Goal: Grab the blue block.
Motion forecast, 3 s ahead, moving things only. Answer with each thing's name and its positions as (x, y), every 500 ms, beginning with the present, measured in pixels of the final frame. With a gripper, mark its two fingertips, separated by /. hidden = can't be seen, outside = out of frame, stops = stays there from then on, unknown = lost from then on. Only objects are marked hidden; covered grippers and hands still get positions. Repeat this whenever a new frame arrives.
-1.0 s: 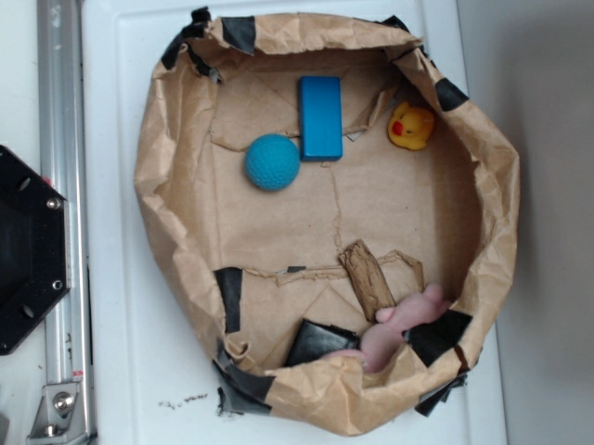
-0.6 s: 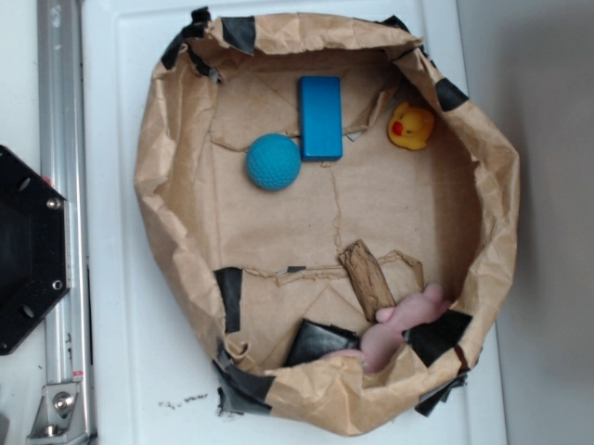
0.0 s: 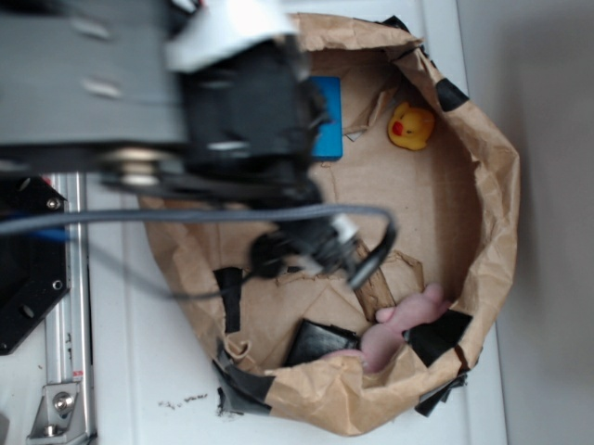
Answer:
black robot gripper: (246, 172)/(269, 107) (309, 145)/(349, 98) (297, 108)/(352, 78) (294, 100)/(351, 79) (296, 111)/(349, 94) (298, 123)/(347, 109) (299, 130)/(345, 119)

